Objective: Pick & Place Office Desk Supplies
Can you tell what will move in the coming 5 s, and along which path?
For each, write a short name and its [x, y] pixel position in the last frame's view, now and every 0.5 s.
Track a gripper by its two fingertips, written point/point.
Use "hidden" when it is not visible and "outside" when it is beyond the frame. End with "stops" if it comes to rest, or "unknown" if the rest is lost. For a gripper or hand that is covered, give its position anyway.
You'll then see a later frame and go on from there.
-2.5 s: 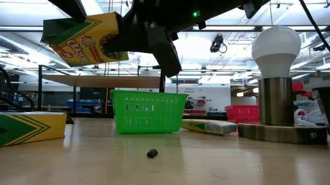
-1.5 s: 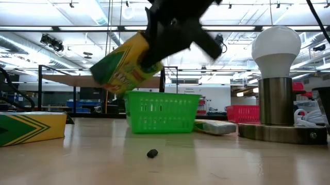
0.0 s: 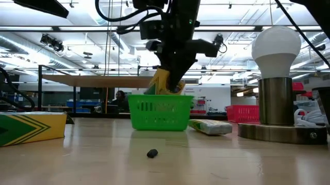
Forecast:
large yellow Crayola crayon box: [162, 95] [160, 97] [158, 100] [157, 102] [157, 102] [157, 102] [158, 103] [159, 104] stops
robot's right gripper: [170, 89]/[166, 87] [170, 88]/[162, 83] [163, 82]/[158, 77] [161, 68]/[156, 63] [154, 73]/[153, 73] [148, 108]/[148, 108] [143, 108]/[143, 108] [152, 113]/[152, 113] [146, 107]/[146, 107] [149, 107]/[149, 107] [150, 102]/[150, 102]

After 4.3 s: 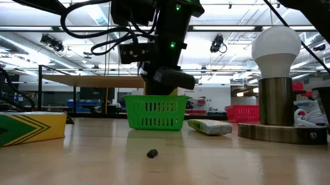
Crayola box with green chevrons and blue back: [25, 128] [25, 128] [25, 128] [25, 128] [25, 128] [25, 128] [25, 130] [11, 130] [6, 114] [10, 78] [15, 71]
brass lamp with white bulb: [278, 88] [278, 88] [278, 88] [278, 88] [281, 88] [295, 88] stops
robot's left gripper: [67, 13]/[59, 9] [67, 13]/[59, 9] [65, 14]/[57, 10] [2, 10]/outside [3, 87]/outside outside outside [7, 132]/[7, 132] [3, 103]/[3, 103] [18, 63]/[18, 63] [28, 58]/[28, 58]
robot's right gripper: [149, 112]/[149, 112] [150, 107]/[150, 107] [145, 93]/[145, 93] [148, 52]/[142, 50] [255, 71]/[231, 63] [288, 67]/[259, 58] [269, 70]/[245, 60] [244, 73]/[226, 64] [153, 28]/[143, 36] [86, 51]/[101, 64] [70, 16]/[86, 45]

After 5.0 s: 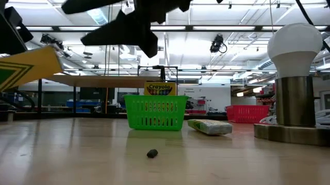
Crayola box with green chevrons and blue back: [15, 71] [29, 69] [33, 67] [41, 66] [70, 62] [78, 58] [107, 43] [168, 60] [165, 90] [160, 99] [156, 100]
robot's left gripper: [28, 58]/[28, 58] [42, 52]/[42, 52] [45, 51]/[45, 51] [55, 47]/[55, 47] [78, 42]/[78, 42] [80, 31]/[80, 31] outside outside outside stops
robot's right gripper: [70, 16]/[86, 45] [84, 43]/[97, 65] [83, 25]/[93, 59] [81, 25]/[92, 58] [80, 30]/[92, 60] [84, 40]/[88, 50] [102, 37]/[105, 47] [162, 50]/[161, 52] [159, 82]/[156, 81] [154, 92]/[151, 90] [157, 92]/[152, 84]

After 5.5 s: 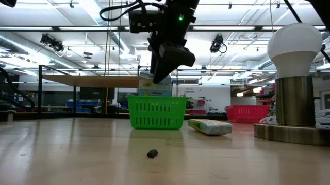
Crayola box with multicolored tips showing: hidden hidden hidden hidden hidden [29, 125] [29, 125] [30, 126] [41, 127] [35, 120] [78, 96]
robot's left gripper: outside [25, 26]/[18, 20] outside outside outside [22, 99]/[22, 99] [3, 105]/[3, 105] outside [14, 118]/[14, 118] [19, 115]/[19, 115] [21, 114]/[21, 114]
robot's right gripper: [155, 83]/[151, 74] [136, 52]/[134, 46] [125, 31]/[122, 31] [140, 28]/[139, 28] [146, 19]/[146, 19] [164, 37]/[163, 37] [131, 107]/[119, 92] [76, 108]/[69, 85] [76, 135]/[73, 107] [67, 122]/[67, 110] [97, 97]/[96, 97]

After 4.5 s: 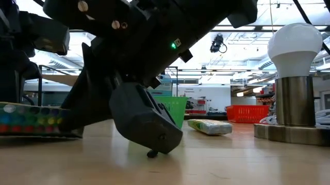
Crayola box with multicolored tips showing: [35, 120] [78, 96] [121, 83] [150, 80] [167, 80] [158, 83] [165, 100] [164, 101] [164, 101] [162, 102] [159, 103]
robot's left gripper: [19, 115]/[19, 115] [21, 114]/[21, 114] [19, 112]/[19, 112] [21, 110]/[21, 110] [21, 109]/[20, 109] [21, 102]/[20, 101] [22, 100]/[21, 100] [24, 98]/[23, 98] [30, 95]/[29, 95] stops
robot's right gripper: [67, 122]/[67, 110] [97, 97]/[96, 97] [154, 43]/[154, 43] [185, 54]/[185, 54] [177, 62]/[177, 62] [165, 62]/[165, 63] [170, 72]/[170, 72] [181, 62]/[181, 62] [177, 89]/[177, 89] [166, 86]/[166, 86] [159, 79]/[159, 79]

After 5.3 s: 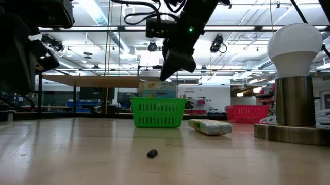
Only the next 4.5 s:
small worn crayon box: [210, 127] [210, 127] [210, 127] [210, 127] [210, 127] [204, 126] [198, 126] [181, 109] [162, 89] [151, 77]
robot's left gripper: [27, 94]/[26, 94] [29, 93]/[28, 93] [38, 90]/[37, 90] [68, 68]/[67, 68] [72, 55]/[71, 55] [73, 54]/[72, 53] [76, 52]/[75, 52] [79, 48]/[78, 47] [83, 39]/[82, 39] [88, 32]/[87, 31]
robot's right gripper: [161, 80]/[161, 80] [158, 59]/[158, 59] [192, 77]/[190, 82] [183, 101]/[193, 106] [202, 118]/[214, 120] [196, 128]/[209, 133] [194, 129]/[196, 131] [168, 109]/[170, 111] [150, 70]/[153, 70] [150, 82]/[152, 82]

